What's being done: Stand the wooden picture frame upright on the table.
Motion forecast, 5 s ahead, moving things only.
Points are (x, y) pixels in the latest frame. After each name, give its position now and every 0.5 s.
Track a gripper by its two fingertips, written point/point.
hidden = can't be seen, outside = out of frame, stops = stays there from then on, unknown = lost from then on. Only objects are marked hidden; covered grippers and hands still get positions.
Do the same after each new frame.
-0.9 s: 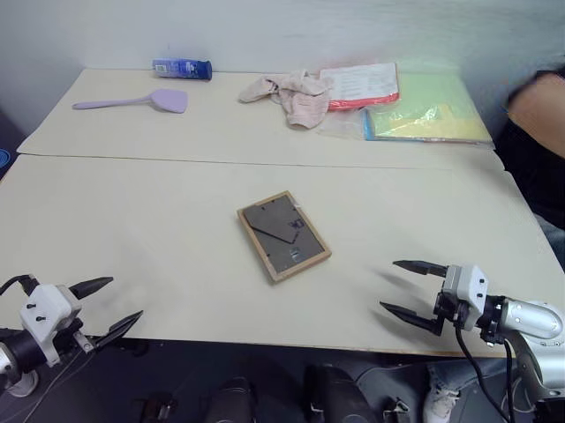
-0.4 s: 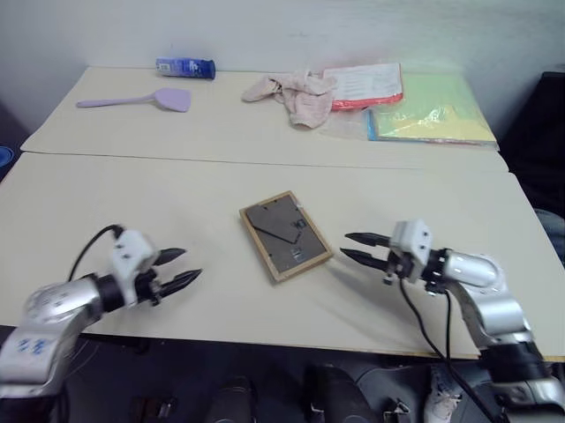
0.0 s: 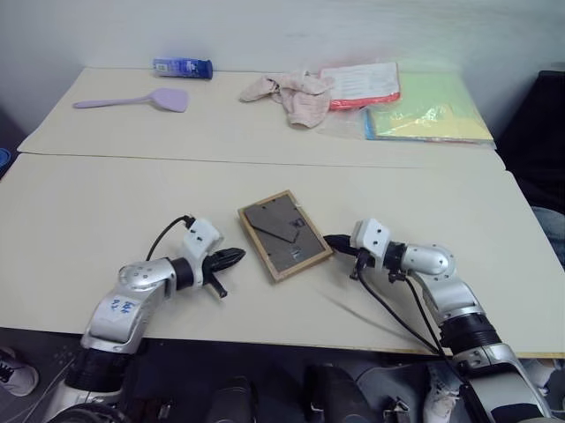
wooden picture frame: (285, 235) (284, 240) (290, 241) (293, 239) (296, 235) (297, 230) (298, 225) (294, 232) (286, 238) (285, 234) (293, 225)
left gripper: (245, 251)/(245, 254) (243, 248)/(244, 250) (250, 262)/(251, 261) (274, 258)/(279, 252) (283, 254)/(285, 251) (280, 252)/(283, 248) (277, 249)/(281, 246) (271, 248)/(275, 245) (263, 248)/(266, 244) (246, 244)/(252, 250) (212, 238)/(226, 270)
right gripper: (323, 237)/(324, 240) (319, 261)/(320, 263) (325, 264)/(325, 266) (323, 261)/(323, 264) (315, 252)/(313, 263) (307, 236)/(299, 263) (298, 220)/(286, 263) (304, 222)/(292, 259) (306, 224)/(298, 249) (307, 226)/(302, 244) (306, 235)/(303, 249)

